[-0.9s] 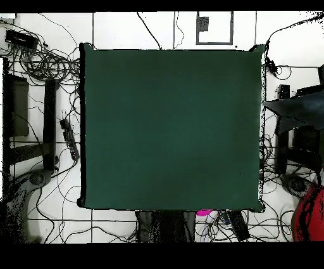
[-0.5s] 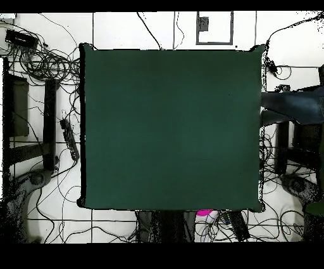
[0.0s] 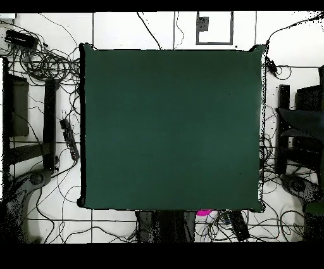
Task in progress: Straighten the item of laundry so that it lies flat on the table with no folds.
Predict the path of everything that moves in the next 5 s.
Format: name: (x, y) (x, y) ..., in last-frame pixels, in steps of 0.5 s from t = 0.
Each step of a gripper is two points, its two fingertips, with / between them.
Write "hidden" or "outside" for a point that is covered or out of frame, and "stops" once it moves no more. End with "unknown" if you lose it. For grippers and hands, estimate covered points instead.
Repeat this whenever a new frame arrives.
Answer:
blue denim jeans: (310, 125) (313, 136) (306, 132) (308, 139) (304, 148) (298, 133) (289, 121) (274, 116) hidden hidden (229, 116)
gripper: outside outside outside outside outside outside outside (287, 119)/(287, 119) (242, 121)/(242, 121) (211, 118)/(211, 118) (207, 105)/(207, 105)

